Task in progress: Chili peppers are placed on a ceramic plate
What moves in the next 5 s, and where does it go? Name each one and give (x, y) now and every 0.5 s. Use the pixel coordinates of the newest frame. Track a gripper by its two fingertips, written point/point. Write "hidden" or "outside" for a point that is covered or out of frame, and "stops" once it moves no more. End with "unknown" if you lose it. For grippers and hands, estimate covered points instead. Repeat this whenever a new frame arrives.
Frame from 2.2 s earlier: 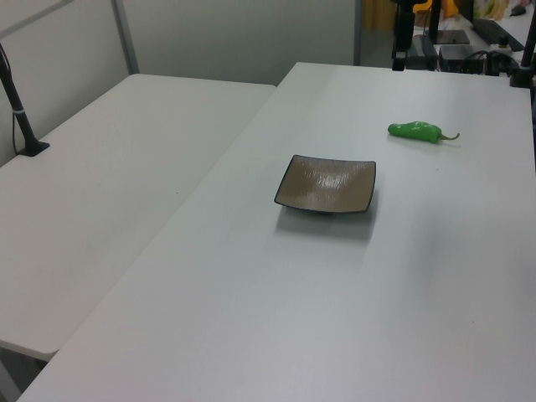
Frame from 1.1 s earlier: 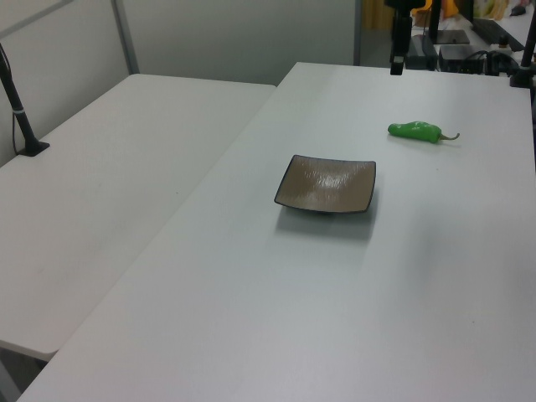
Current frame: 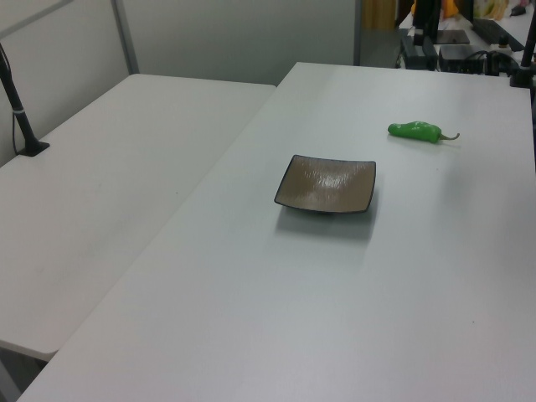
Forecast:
green chili pepper: (418, 131) (418, 131) (418, 131) (418, 131) (418, 131) (418, 131) (418, 132) (418, 133) (418, 131) (413, 107) (402, 84)
gripper: (427, 36)/(418, 46) (438, 46)/(429, 57) (445, 65)/(438, 77) (436, 93)/(429, 106) (424, 114)/(418, 129) (421, 122)/(416, 137) (421, 129)/(417, 142) (421, 133)/(418, 141) (421, 133)/(418, 140) (418, 108)/(417, 115) (402, 85)/(402, 91)

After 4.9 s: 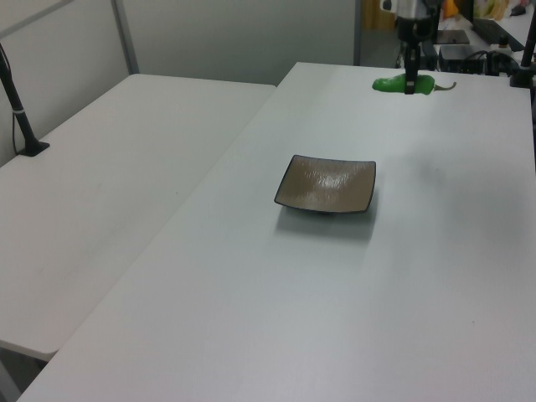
green chili pepper: (408, 84) (386, 88) (359, 111) (342, 137) (332, 163) (326, 176) (322, 182) stops
gripper: (408, 88)/(408, 94) (388, 92)/(388, 99) (361, 114)/(360, 121) (342, 142)/(341, 149) (333, 167)/(331, 174) (326, 178)/(324, 186) (324, 182)/(322, 190) (325, 175)/(321, 191) (325, 162)/(322, 178) (368, 104)/(367, 117) (397, 76)/(398, 90)

